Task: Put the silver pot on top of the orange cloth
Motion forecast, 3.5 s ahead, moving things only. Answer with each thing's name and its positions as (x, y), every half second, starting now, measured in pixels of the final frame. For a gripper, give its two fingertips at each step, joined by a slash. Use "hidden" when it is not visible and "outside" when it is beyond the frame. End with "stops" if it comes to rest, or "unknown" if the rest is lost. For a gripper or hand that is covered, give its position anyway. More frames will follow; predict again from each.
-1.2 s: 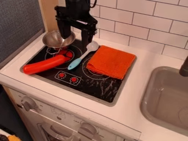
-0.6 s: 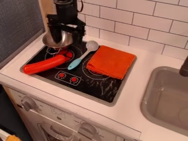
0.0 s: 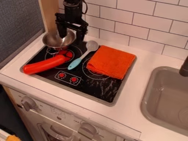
silver pot: (59, 41) (56, 40) (56, 39) (74, 40) (102, 46) (112, 52) (113, 58) (114, 63)
black robot gripper: (63, 37)/(79, 43) (65, 43)/(72, 44) (65, 37)/(69, 38) (83, 33)/(87, 35) (111, 40)/(115, 42) (118, 47)/(124, 50) (113, 51)/(123, 56) (108, 54)/(122, 61)

